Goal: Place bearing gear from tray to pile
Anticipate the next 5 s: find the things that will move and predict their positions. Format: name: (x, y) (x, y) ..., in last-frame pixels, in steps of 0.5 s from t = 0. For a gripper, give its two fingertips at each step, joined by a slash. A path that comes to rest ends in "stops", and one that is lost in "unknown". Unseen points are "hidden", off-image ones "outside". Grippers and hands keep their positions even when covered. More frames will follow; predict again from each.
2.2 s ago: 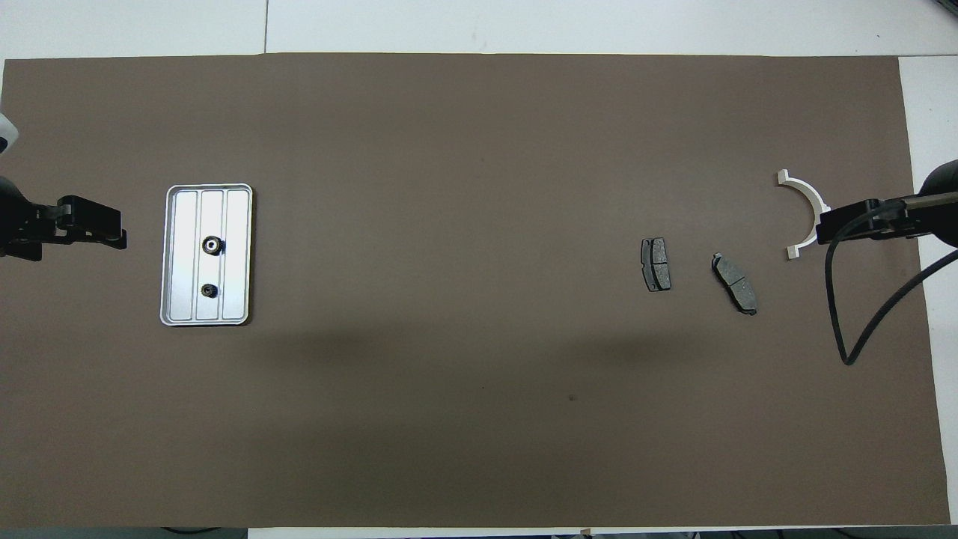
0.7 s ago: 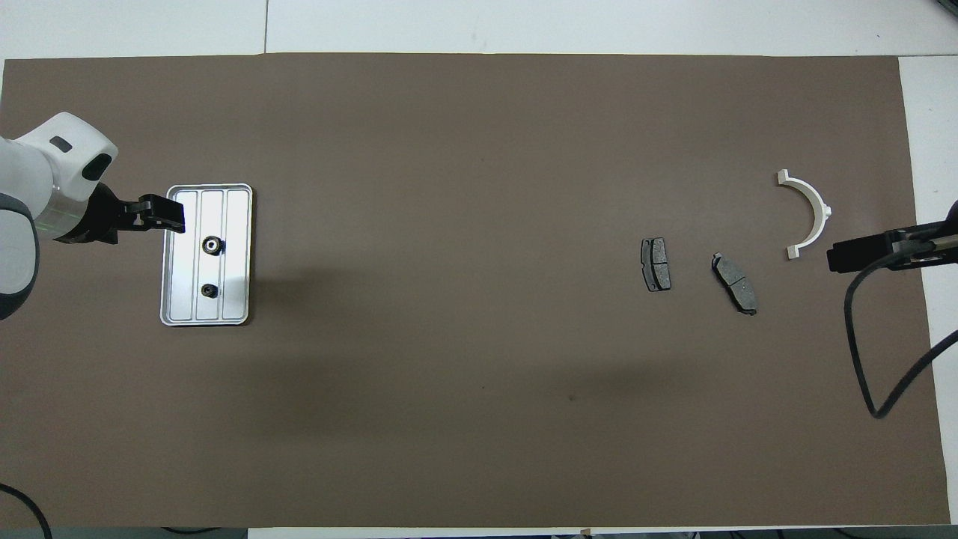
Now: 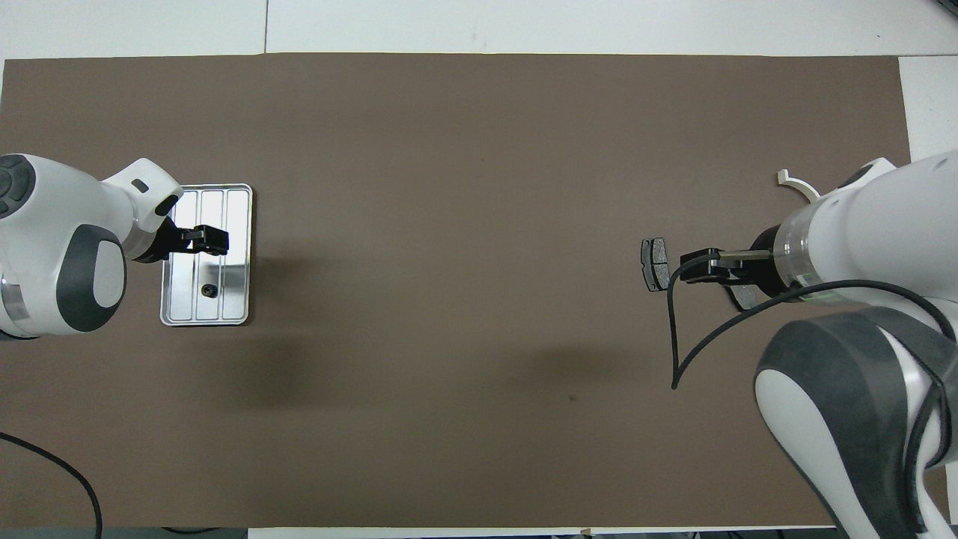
larger black bearing gear with silver centre: hidden hidden (213, 244) (213, 244) (213, 244) (291, 215) hidden hidden hidden (406, 256) (406, 256)
robot's left gripper: (224, 246)/(170, 251) (228, 245)/(179, 251) (226, 244)/(194, 248) (227, 238)/(195, 242) (223, 238)/(204, 241) (296, 206)/(277, 215) (400, 225)/(385, 236) (414, 241)/(399, 252) (386, 232)/(345, 255) (235, 257)/(180, 265) (210, 277)/(170, 282)
robot's right gripper: (756, 276)/(685, 271) (699, 267)/(633, 265) (692, 267)/(627, 265) (686, 272)/(621, 270) (686, 273)/(621, 271) (686, 273)/(621, 271) (687, 272)/(622, 270) (688, 272)/(623, 270) (685, 268)/(621, 265) (598, 282)/(539, 266) (529, 271)/(474, 252)

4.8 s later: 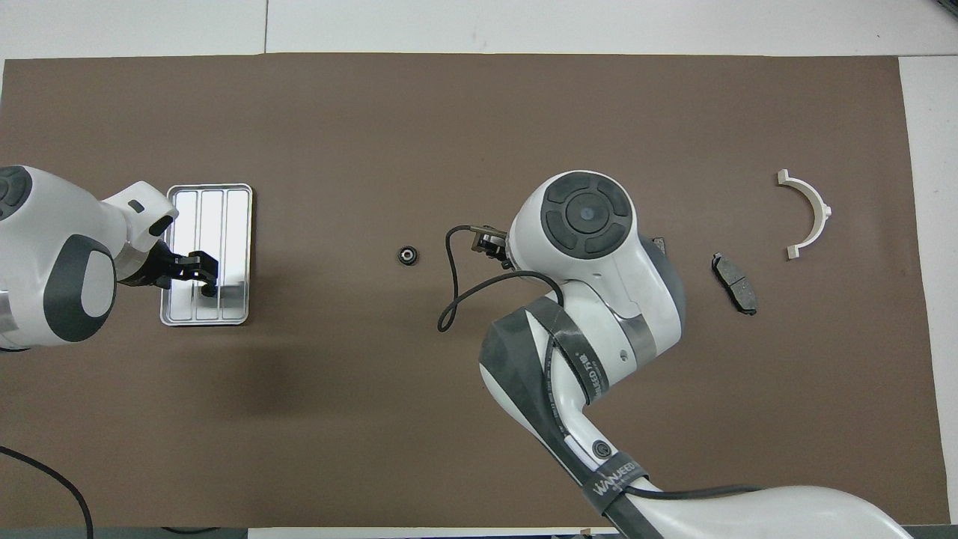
smaller black bearing gear: (210, 290) (210, 290) (210, 290) (210, 290) (209, 290) (193, 280) (186, 272) (189, 270) (217, 262) (334, 241) hidden
robot's left gripper: (211, 275)/(167, 279) (216, 279)/(178, 285) (221, 284)/(188, 290) (220, 284)/(188, 289) (215, 286)/(196, 289) (205, 275)/(192, 278) (197, 265)/(184, 268) (199, 262)/(186, 266) (221, 253)/(207, 258) (369, 234)/(357, 241) (418, 249)/(407, 255)
robot's right gripper: (554, 271)/(497, 252) (484, 278)/(432, 258) (449, 269)/(405, 250) (435, 277)/(392, 259) (431, 276)/(394, 260) (422, 267)/(392, 254) (415, 260)/(397, 252) (417, 260)/(400, 252) (485, 222)/(464, 215) (671, 163)/(645, 164) (757, 156)/(734, 161)

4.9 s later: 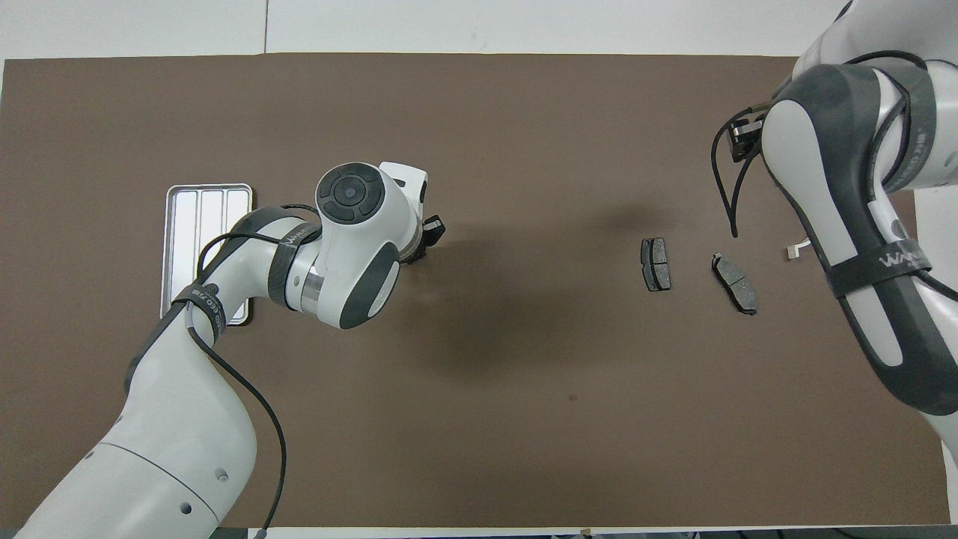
robot's left gripper: (419, 247)/(408, 254) (416, 247)/(390, 263) (259, 201)/(202, 228) (131, 246)/(57, 269) (127, 251)/(52, 270) (129, 253)/(54, 271) (114, 250)/(37, 270) (113, 250)/(32, 263) (109, 250)/(28, 263) (115, 252)/(35, 265) (121, 257)/(41, 269)
robot's right gripper: (760, 149)/(736, 154) (736, 181)/(716, 185) (744, 185)/(725, 190) (740, 184)/(714, 191) (707, 187)/(651, 195) (557, 248)/(496, 237) (473, 270)/(418, 252) (444, 271)/(394, 254) (437, 270)/(389, 254) (433, 267)/(384, 251) (429, 265)/(387, 251)

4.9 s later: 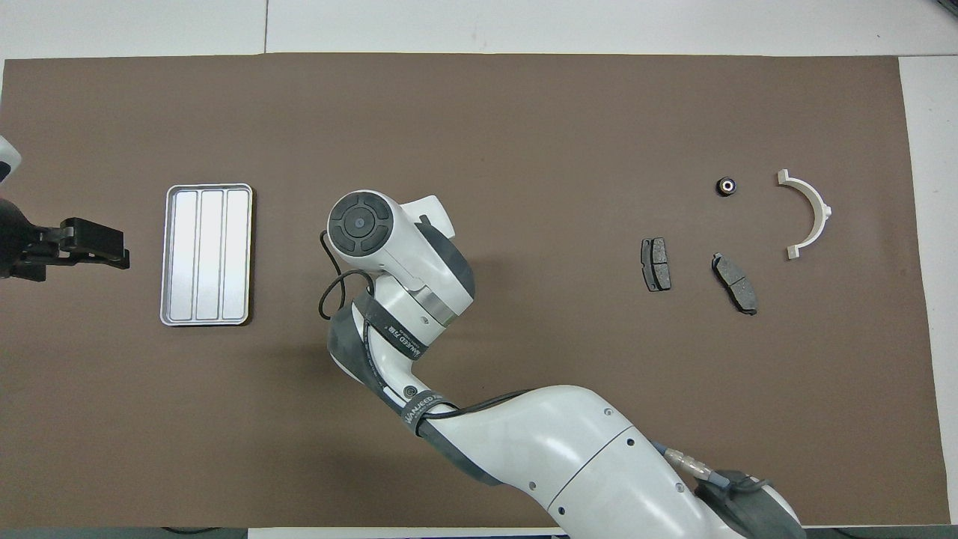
robot's right gripper: (430, 265)/(386, 251) (418, 260)/(398, 253) (411, 255)/(399, 251) (458, 225)/(445, 221) (626, 160)/(609, 161) (679, 169)/(666, 172) (682, 178)/(670, 181) (682, 177)/(661, 183) (707, 166)/(657, 179) (728, 163)/(676, 175) (809, 172)/(744, 185)

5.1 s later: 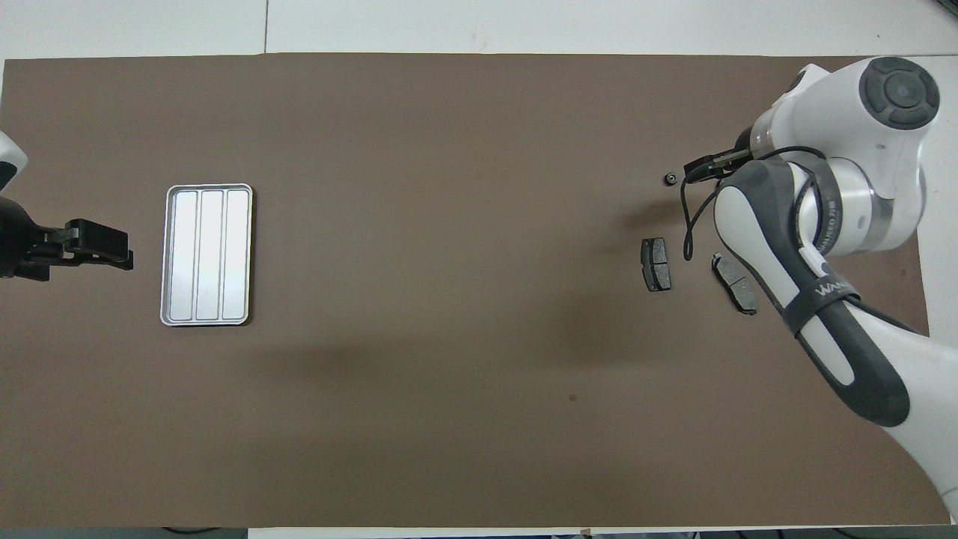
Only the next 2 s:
robot's right gripper: (826, 178)/(758, 191) (899, 262)/(818, 278) (901, 286)/(818, 295) (897, 238)/(814, 248) (896, 234)/(813, 243)

